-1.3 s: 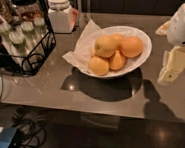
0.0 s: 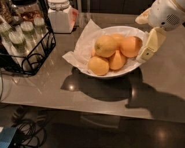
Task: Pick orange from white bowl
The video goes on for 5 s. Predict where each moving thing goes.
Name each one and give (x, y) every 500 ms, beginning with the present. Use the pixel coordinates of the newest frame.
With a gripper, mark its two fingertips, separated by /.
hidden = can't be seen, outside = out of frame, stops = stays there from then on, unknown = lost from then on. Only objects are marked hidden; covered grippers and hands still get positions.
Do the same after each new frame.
white robot gripper: (137, 21)/(140, 61) (134, 22)/(137, 60) (131, 26)/(133, 59) (129, 29)/(131, 58) (129, 28)/(131, 58) (129, 27)/(131, 58) (129, 29)/(131, 59) (129, 32)/(131, 60) (130, 35)/(131, 62) (130, 38)/(129, 59) (129, 38)/(127, 58)

